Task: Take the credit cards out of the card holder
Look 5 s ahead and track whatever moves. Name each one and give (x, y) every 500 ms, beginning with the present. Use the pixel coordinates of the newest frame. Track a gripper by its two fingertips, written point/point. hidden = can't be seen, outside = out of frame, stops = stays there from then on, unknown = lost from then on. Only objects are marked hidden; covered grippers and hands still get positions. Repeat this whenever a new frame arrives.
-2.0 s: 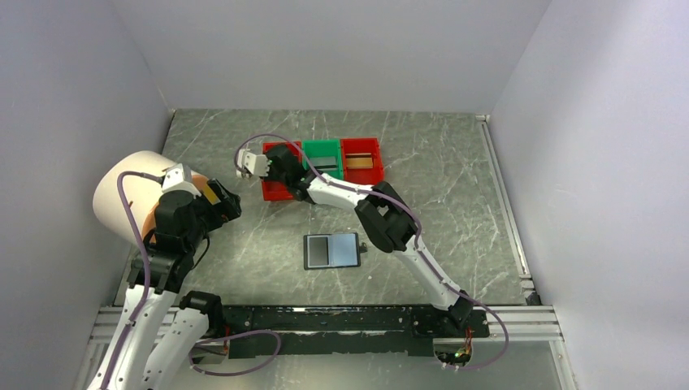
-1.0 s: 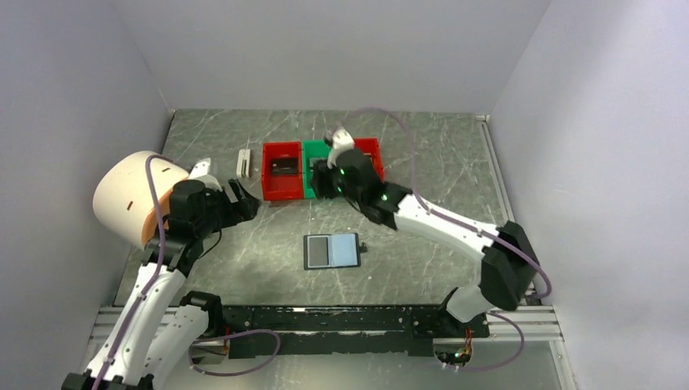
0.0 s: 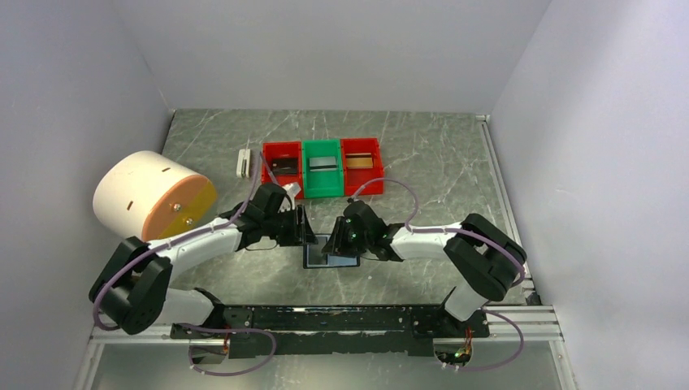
black credit card: (318, 251) (318, 250) (319, 250) (322, 248) (323, 249) (323, 249) (324, 249) (326, 249) (330, 249) (335, 247) (341, 246)
robot's right gripper: (323, 250)/(329, 252) (324, 251)/(327, 252) (326, 251)/(327, 251) (331, 249)/(332, 249) (330, 251)/(331, 252) (330, 251)/(331, 251) (331, 251)/(333, 252) (335, 250)/(336, 251) (338, 250)/(341, 252) (338, 245)/(339, 246) (344, 244)/(345, 244)

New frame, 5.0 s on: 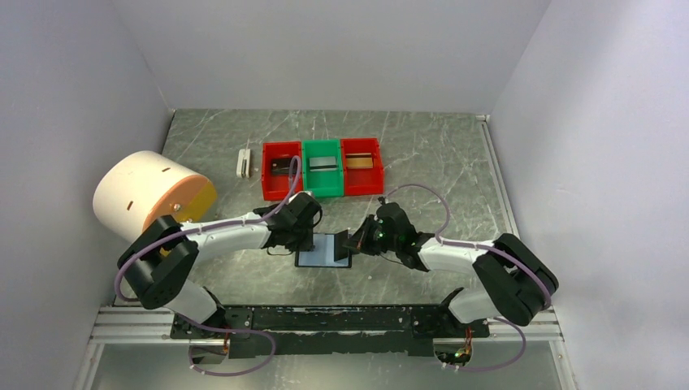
black credit card: (341, 246) (339, 241) (332, 246) (324, 200) (292, 172) hidden hidden hidden hidden hidden hidden
robot's left gripper: (307, 248)/(313, 248) (297, 243)/(314, 242) (299, 253)/(305, 253) (282, 243)/(302, 240) (234, 210)/(264, 202) (223, 203)/(254, 196) (219, 203)/(251, 194) stops
robot's right gripper: (345, 244)/(345, 244) (342, 240)/(342, 240) (335, 245)/(335, 245) (331, 197)/(331, 197) (296, 169)/(297, 168) (280, 161)/(280, 161) (284, 167)/(284, 167) (283, 162)/(284, 160) (282, 166)/(284, 157) (282, 171)/(284, 158) (279, 164)/(285, 153)

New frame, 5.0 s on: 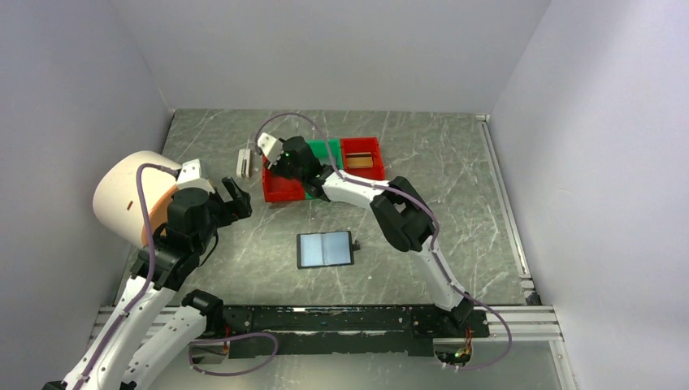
robot's right gripper: (279, 164)/(285, 153) (279, 164)/(284, 161) (281, 174)/(283, 174) (282, 175)/(284, 174) (281, 176)/(287, 173) (285, 186)/(308, 180) (301, 244)/(327, 237) (305, 251)/(324, 246) (309, 246)/(320, 243) (302, 239)/(321, 234) (340, 182)/(371, 179)

